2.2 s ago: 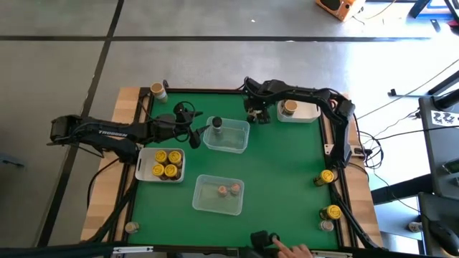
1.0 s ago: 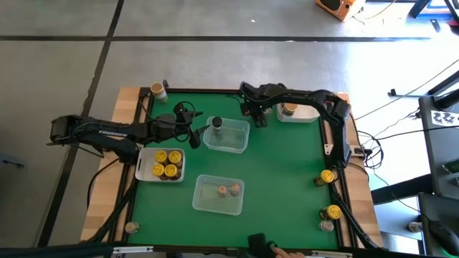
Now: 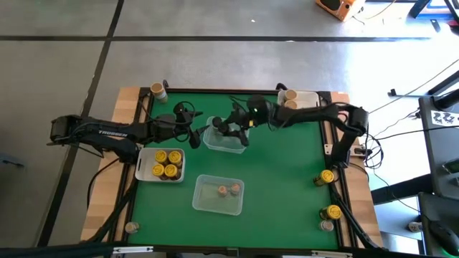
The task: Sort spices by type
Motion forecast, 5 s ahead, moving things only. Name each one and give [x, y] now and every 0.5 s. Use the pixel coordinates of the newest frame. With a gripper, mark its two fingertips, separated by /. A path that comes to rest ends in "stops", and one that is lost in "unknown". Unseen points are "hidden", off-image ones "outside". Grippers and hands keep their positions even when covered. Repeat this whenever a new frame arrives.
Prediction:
yellow-lidded spice jar: [323, 178] [323, 178] [323, 178] [323, 178] [323, 178] [323, 178] [323, 178] hidden [323, 178] [322, 179] [313, 177]
robot's right gripper: [222, 135]/[220, 126] [216, 140]/[217, 131] [214, 141]/[215, 132] [214, 142]/[217, 128] [226, 138]/[227, 122] [250, 140]/[251, 122] [291, 166]/[294, 149] [312, 181]/[315, 165] [324, 184]/[327, 168] [324, 185]/[326, 170] [323, 183]/[325, 173]

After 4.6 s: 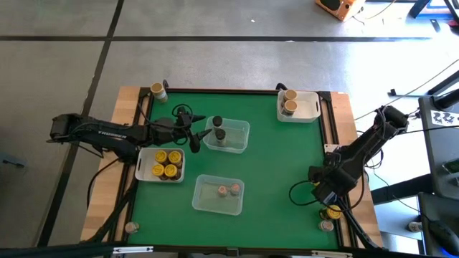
yellow-lidded spice jar: [322, 179] [311, 176] [290, 170] [256, 161] [234, 162] [229, 166] stops
robot's left gripper: [206, 117]/[212, 130] [206, 117]/[212, 129] [209, 122]/[213, 135] [209, 122]/[213, 135] [209, 121]/[213, 134] [209, 121]/[213, 134] [209, 121]/[213, 134] [211, 123]/[214, 137] [229, 143]/[230, 157] [234, 152]/[237, 166] [232, 157]/[235, 171]
robot's right gripper: [324, 184]/[327, 169] [321, 183]/[323, 172] [294, 170]/[298, 159] [265, 163]/[267, 151] [241, 163]/[241, 152] [239, 169]/[239, 158] [236, 172]/[236, 157] [258, 167]/[258, 151] [260, 153]/[260, 137] [263, 141]/[265, 123] [263, 140]/[265, 123]

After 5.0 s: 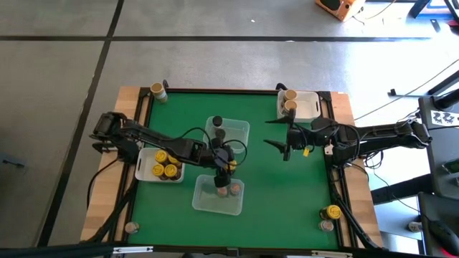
yellow-lidded spice jar: [230, 167] [230, 167] [229, 167] [207, 164] [185, 162] [162, 159] [159, 156] [151, 156] [155, 161] stops
robot's left gripper: [232, 157]/[235, 171] [233, 158]/[235, 172] [234, 160]/[236, 170] [221, 157]/[223, 168] [193, 151]/[196, 160] [163, 149]/[170, 156] [154, 142]/[162, 148] [149, 143]/[157, 149] [154, 148]/[162, 154] stops

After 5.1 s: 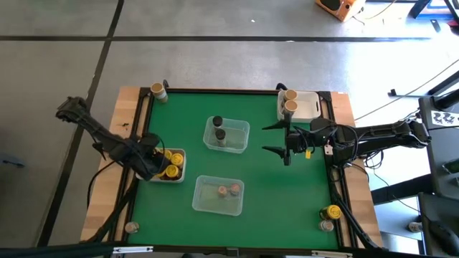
yellow-lidded spice jar: [156, 158] [148, 160] [149, 164] [148, 164] [147, 165] [146, 166] [145, 167] [145, 168] hidden [145, 168] [145, 168]
robot's left gripper: [154, 150]/[162, 157] [149, 155]/[156, 161] [147, 159]/[155, 166] [147, 157]/[156, 166] [144, 153]/[154, 163] [149, 153]/[158, 162] [154, 156]/[163, 165] [175, 151]/[181, 162] [198, 156]/[203, 169] [215, 159]/[220, 173] [227, 169]/[231, 183]

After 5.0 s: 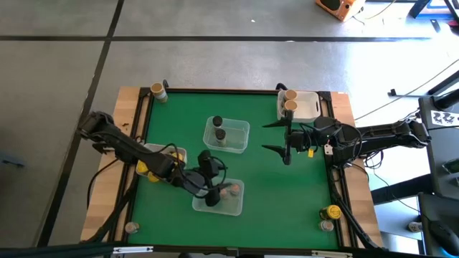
robot's left gripper: [227, 169]/[231, 183] [234, 177]/[236, 191] [230, 172]/[233, 186] [225, 163]/[226, 179] [209, 154]/[211, 168] [211, 147]/[215, 161] [182, 95]/[194, 102] [155, 83]/[168, 86] [156, 81]/[169, 84] [155, 75]/[168, 77] [155, 80]/[167, 85]
robot's right gripper: [261, 145]/[262, 127] [261, 145]/[262, 127] [262, 139]/[265, 121] [277, 127]/[285, 114] [284, 111]/[296, 103] [274, 106]/[284, 98] [264, 107]/[273, 97] [264, 108]/[272, 97] [264, 109]/[272, 97] [266, 111]/[273, 100] [265, 112]/[272, 101]

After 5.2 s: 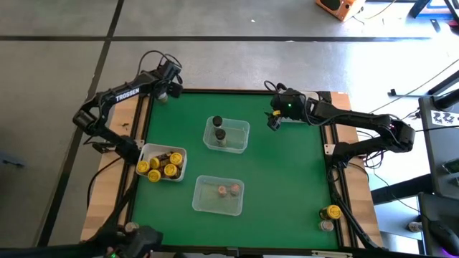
tan-lidded white spice bottle: [159, 92] [161, 94] [162, 95] [166, 97] [170, 100] [169, 100] [170, 99] [170, 99] [173, 95] [188, 98] [216, 115]
robot's left gripper: [155, 80]/[167, 85] [155, 83]/[166, 89] [158, 88]/[169, 95] [168, 90]/[179, 96] [168, 86]/[179, 92] [162, 85]/[174, 90] [161, 87]/[176, 94] [162, 94]/[176, 100] [167, 95]/[177, 99] [178, 87]/[188, 94] [210, 106]/[217, 117]
robot's right gripper: [265, 112]/[272, 101] [265, 114]/[273, 102] [265, 114]/[272, 102] [265, 114]/[272, 102] [265, 114]/[272, 102] [265, 114]/[272, 102] [265, 114]/[272, 102] [265, 114]/[273, 103] [265, 114]/[273, 103] [263, 125]/[268, 112] [275, 141]/[277, 126]

